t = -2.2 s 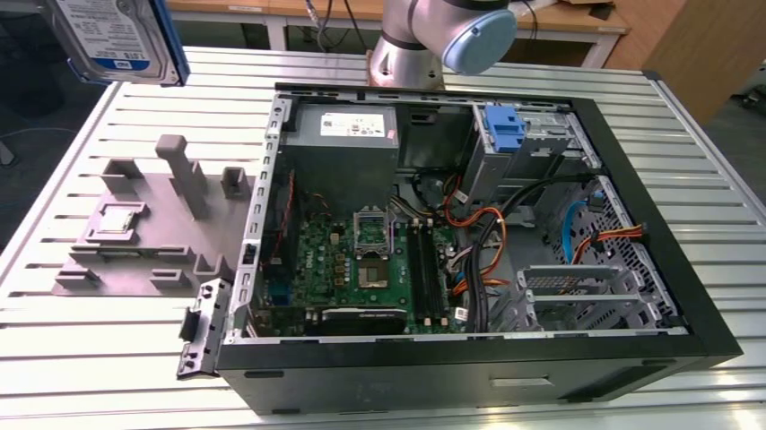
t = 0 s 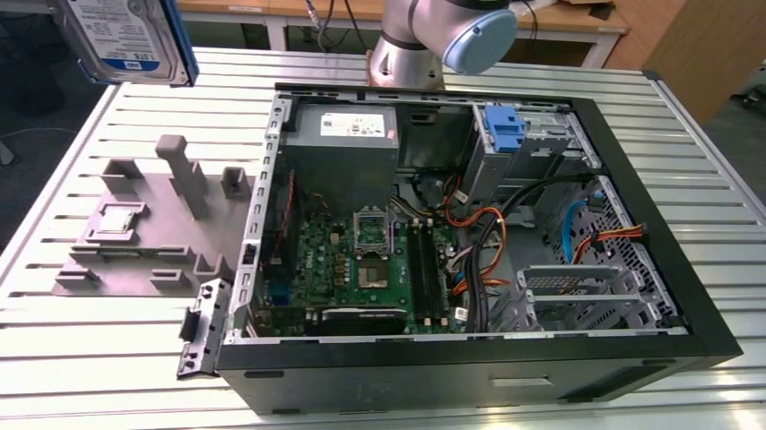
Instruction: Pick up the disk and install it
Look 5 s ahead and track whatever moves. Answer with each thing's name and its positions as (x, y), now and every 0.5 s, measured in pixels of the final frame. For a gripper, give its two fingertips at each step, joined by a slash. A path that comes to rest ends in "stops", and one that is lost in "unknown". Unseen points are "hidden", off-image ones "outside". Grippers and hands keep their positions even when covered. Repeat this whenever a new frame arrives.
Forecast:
hard disk in blue caddy: (113, 13) (121, 13) (129, 13) (134, 13) (138, 13) (142, 13) (146, 13) (149, 14) (152, 14) stops

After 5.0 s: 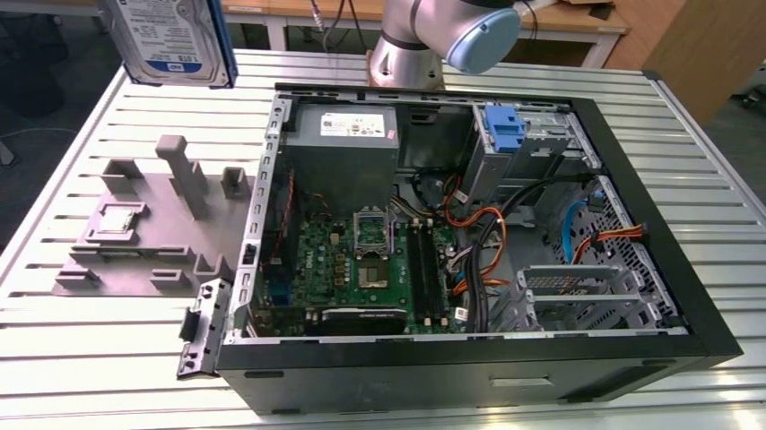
hard disk in blue caddy: (156, 14) (158, 14) (160, 14) (162, 14) (163, 14) (165, 14) (167, 14) stops

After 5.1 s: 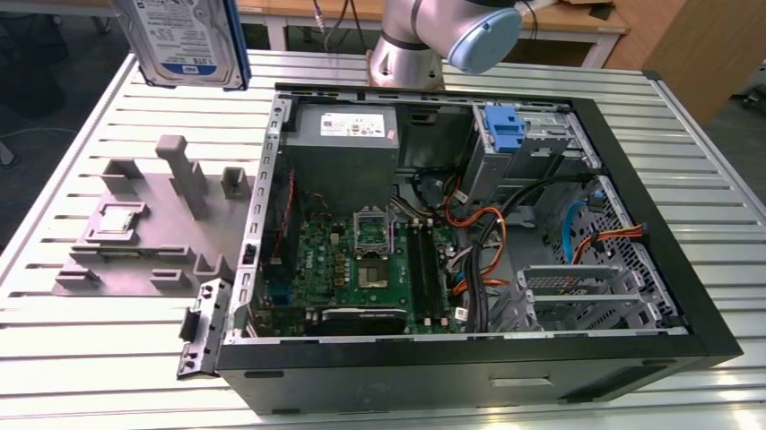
hard disk in blue caddy: (172, 16) (173, 16) (174, 16) (176, 16) (181, 17) (186, 17) (192, 19) (197, 23) (203, 27) (213, 29) (225, 30)
gripper: outside outside outside outside outside outside outside outside (155, 2)/outside (173, 4)/outside (186, 5)/outside

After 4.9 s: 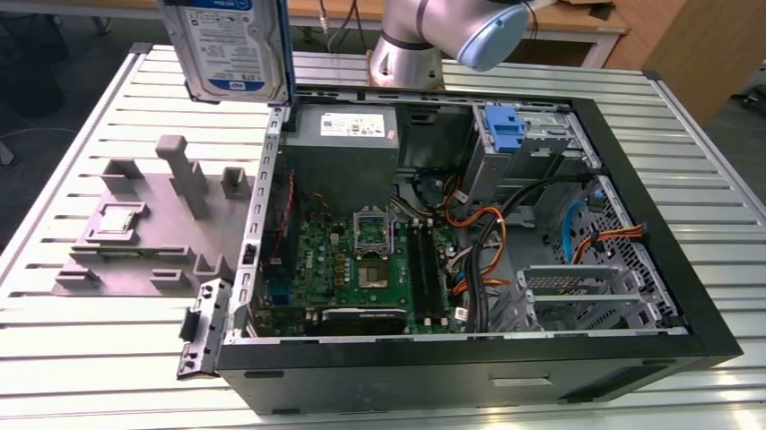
hard disk in blue caddy: (223, 30) (237, 31) (248, 31) (255, 41) (270, 47) (291, 49) (307, 51) (319, 53) (329, 56) (337, 65) (350, 71)
gripper: (183, 5)/outside (199, 6)/outside (210, 8)/outside (212, 22)/(220, 6) (232, 25)/(239, 9) (254, 27)/(261, 11) (272, 28)/(277, 12) (286, 30)/(291, 13) (292, 34)/(296, 17) (292, 44)/(296, 27) (313, 50)/(316, 32)

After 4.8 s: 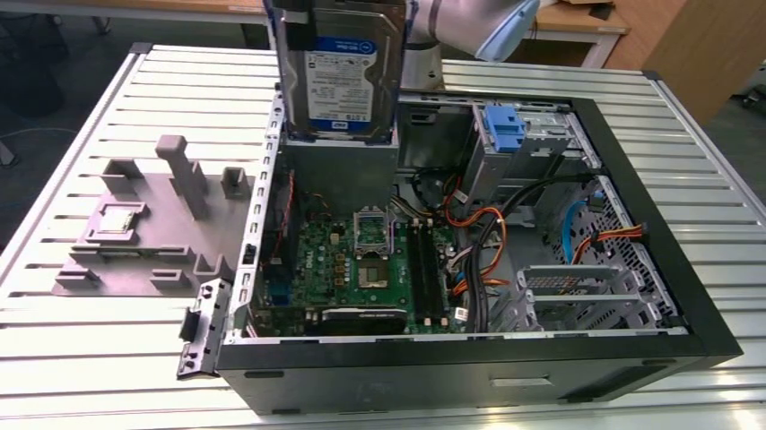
hard disk in blue caddy: (341, 70) (362, 72) (383, 74) (393, 74) (398, 78) (400, 81) (400, 82) (400, 83) (400, 85) (400, 88) (400, 93)
gripper: (301, 49)/(305, 31) (329, 51)/(332, 34) (347, 53)/(349, 35) (359, 54)/(360, 37) (364, 60)/(365, 43) (364, 63)/(365, 45) (365, 65)/(365, 46) (365, 65)/(365, 46) (365, 67)/(366, 48) (365, 71)/(366, 52) (365, 75)/(366, 56)

